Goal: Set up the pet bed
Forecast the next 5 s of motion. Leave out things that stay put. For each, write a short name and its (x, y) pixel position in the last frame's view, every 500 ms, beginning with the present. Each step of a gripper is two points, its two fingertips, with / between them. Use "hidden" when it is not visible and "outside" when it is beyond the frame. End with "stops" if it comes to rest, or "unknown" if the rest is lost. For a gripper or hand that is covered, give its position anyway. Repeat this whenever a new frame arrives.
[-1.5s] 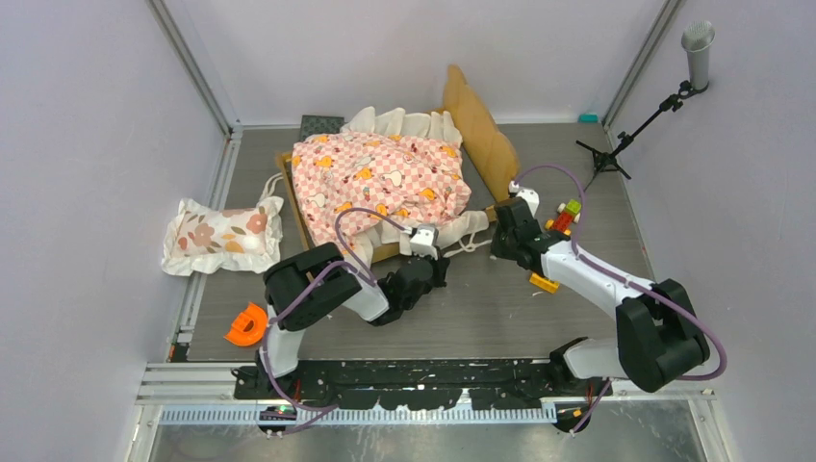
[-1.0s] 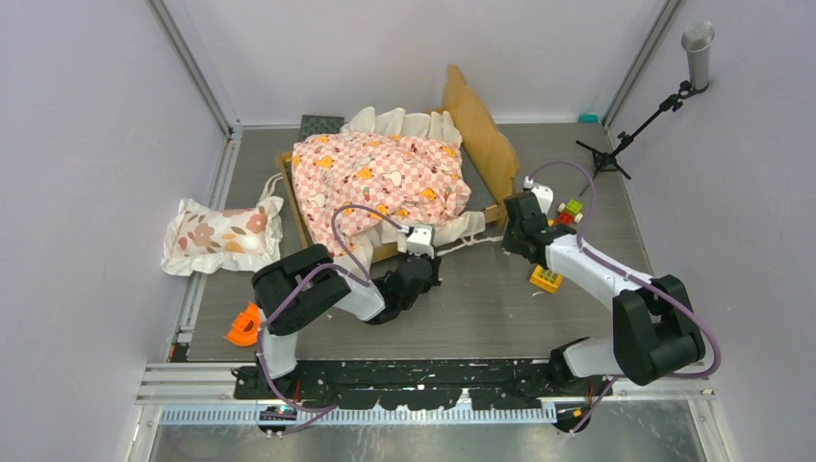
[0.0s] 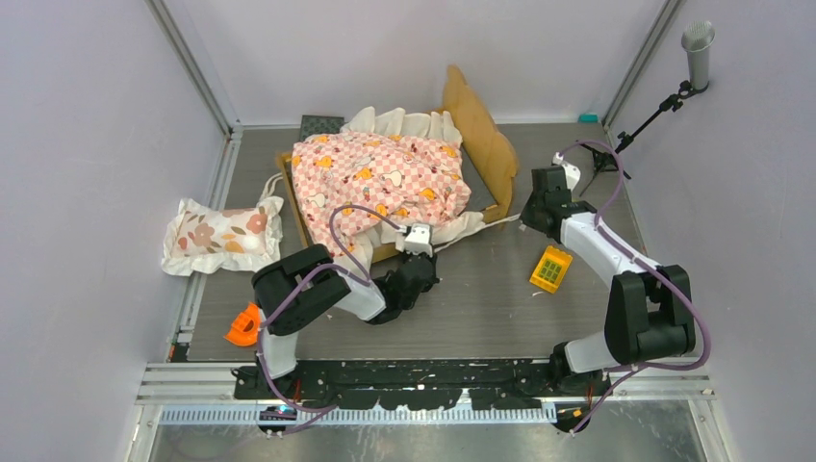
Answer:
robot's left gripper: (432, 253)/(434, 253) (431, 255)/(432, 256) (429, 266)/(454, 274) (409, 254)/(434, 263) (312, 253)/(343, 247) (289, 260)/(319, 248) (306, 259)/(336, 248) (310, 262)/(333, 253) (309, 261)/(328, 253) stops
robot's right gripper: (531, 219)/(531, 219) (529, 217)/(529, 217) (535, 206)/(549, 213) (535, 193)/(554, 200) (469, 200)/(490, 199) (469, 206)/(489, 204) (460, 206)/(481, 203) (454, 211)/(473, 208) (468, 205)/(468, 205) (492, 191)/(492, 191) (499, 185)/(499, 185)

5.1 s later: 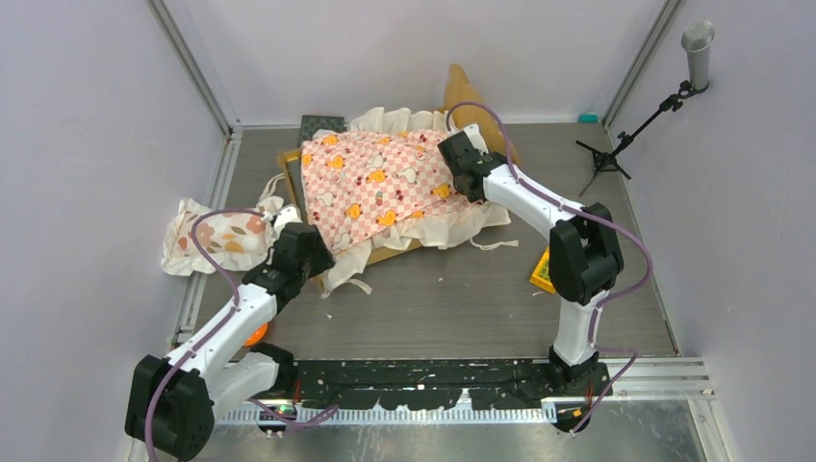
robot's left gripper: (308, 262)/(326, 254) (307, 263)/(325, 256) (305, 249)/(327, 243) (343, 260)/(367, 266) (301, 246)/(330, 247) (289, 251)/(321, 251) (283, 253)/(317, 252) stops
robot's right gripper: (499, 185)/(499, 185) (489, 181)/(501, 177) (477, 183)/(500, 177) (429, 273)/(440, 250) (396, 263)/(404, 243) (390, 250)/(397, 238) (391, 240)/(391, 240) (394, 231)/(394, 231) (393, 225)/(393, 225) (397, 224)/(397, 224) (433, 247)/(443, 236)

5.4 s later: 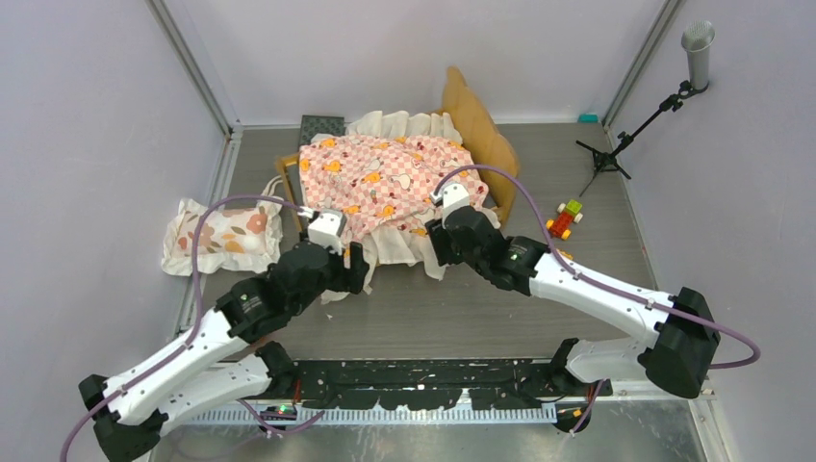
wooden pet bed frame: (405, 182) (405, 182) (405, 182) (405, 182) (405, 182) (405, 182) (405, 182) (405, 182) (405, 182) (408, 188) (418, 197)
pink checkered cushion with white ruffles: (389, 194) (389, 194) (389, 194) (389, 193) (388, 193) (388, 193) (390, 195) (391, 195) (391, 195) (396, 203) (409, 212)
robot's left gripper: (338, 256)/(368, 264) (351, 260)/(384, 276) (356, 267)/(365, 271) (338, 269)/(339, 269) (321, 270)/(323, 270) (293, 274)/(322, 270) (281, 248)/(318, 244) (263, 225)/(293, 210) (289, 226)/(302, 218) (309, 239)/(312, 238) (327, 265)/(337, 257)
robot's right gripper: (436, 243)/(455, 233) (440, 228)/(466, 226) (459, 221)/(462, 221) (475, 210)/(475, 210) (475, 211)/(475, 211) (477, 215)/(491, 213) (478, 196)/(504, 194) (497, 169)/(527, 169) (504, 182)/(534, 183) (509, 192)/(539, 193) (514, 197)/(543, 199)

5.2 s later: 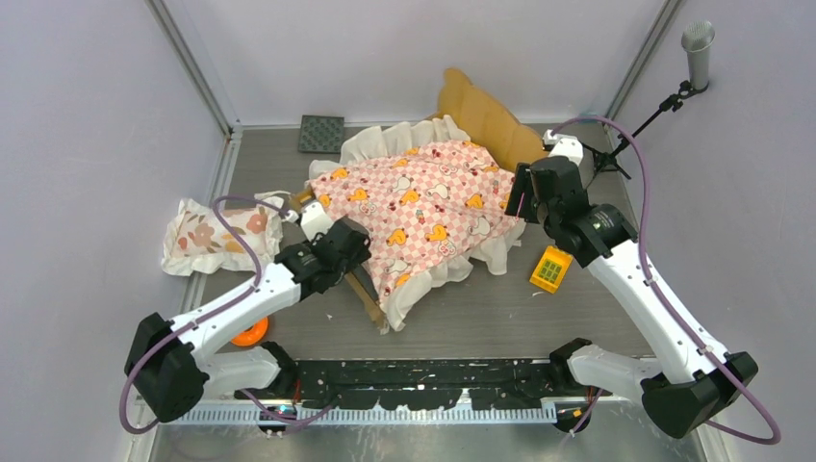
wooden pet bed frame: (425, 198) (425, 198) (425, 198) (425, 200) (424, 202) (428, 199) (440, 194) stops
pink checkered cushion with white ruffles: (414, 212) (414, 212) (414, 212) (414, 215) (419, 218) (431, 210) (442, 204) stops
yellow toy window block: (551, 269) (551, 269) (551, 269) (551, 269) (551, 269) (554, 268) (564, 264) stops
robot's left gripper: (334, 263)/(360, 247) (296, 242)/(334, 223) (287, 243)/(327, 226) (283, 249)/(323, 233) (276, 247)/(318, 234) (273, 243)/(317, 233) (273, 243)/(318, 235) (277, 246)/(321, 239) (277, 256)/(322, 252) stops
robot's right gripper: (513, 198)/(542, 203) (474, 243)/(500, 255) (458, 237)/(481, 252) (459, 248)/(464, 251) (485, 235)/(487, 235) (495, 196)/(498, 195) (492, 170)/(517, 155) (497, 171)/(529, 186) (456, 249)/(483, 276) (475, 265)/(493, 290) (469, 275)/(477, 287)

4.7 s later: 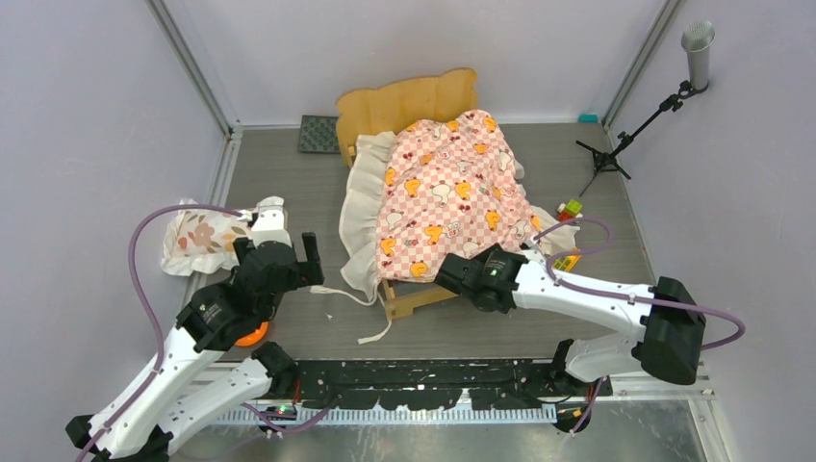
wooden pet bed frame: (440, 194) (440, 189) (439, 186) (442, 207) (408, 193) (404, 218) (411, 198) stops
pink checkered cushion with white ruffles: (442, 203) (445, 198) (446, 194) (454, 218) (416, 201) (422, 230) (424, 205) (426, 199) (426, 199) (422, 201) (420, 203)
yellow toy window block: (564, 264) (567, 259) (577, 253) (595, 260) stops
robot's left gripper: (274, 260)/(319, 256) (273, 260)/(318, 257) (272, 261)/(316, 258) (267, 258)/(312, 255) (267, 256)/(312, 253) (271, 250)/(318, 250) (274, 234)/(321, 238) (267, 192)/(317, 198) (290, 199)/(321, 202) (313, 212)/(317, 213) (301, 227)/(317, 226)
robot's right gripper: (471, 269)/(483, 287) (473, 270)/(479, 279) (487, 262)/(497, 269) (515, 284)/(524, 290) (480, 259)/(490, 262) (523, 243)/(524, 243) (526, 199)/(527, 199) (513, 182)/(533, 185) (512, 208)/(532, 213) (526, 219)/(527, 219) (519, 208)/(538, 212)

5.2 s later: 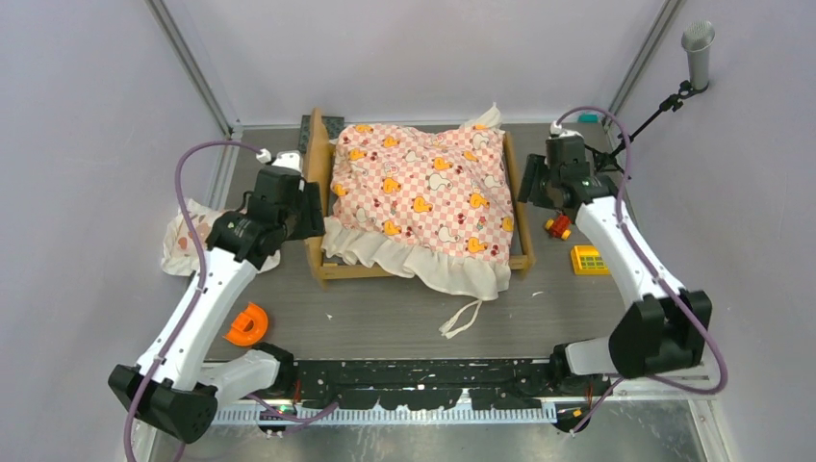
pink checkered cushion with white ruffles: (420, 204) (420, 204) (420, 204) (420, 204) (420, 204) (431, 202) stops
robot's left gripper: (294, 224)/(321, 222) (252, 217)/(284, 210) (239, 226)/(273, 218) (241, 229)/(275, 220) (241, 230)/(276, 220) (263, 221)/(299, 217) (308, 191)/(337, 193) (366, 199)/(390, 207) (369, 206)/(397, 214) (372, 208)/(398, 216) (381, 216)/(386, 217)
robot's right gripper: (521, 195)/(545, 200) (375, 229)/(398, 216) (339, 251)/(360, 237) (323, 248)/(342, 232) (332, 245)/(336, 242) (378, 200)/(378, 200) (407, 182)/(407, 182) (416, 174)/(416, 174) stops

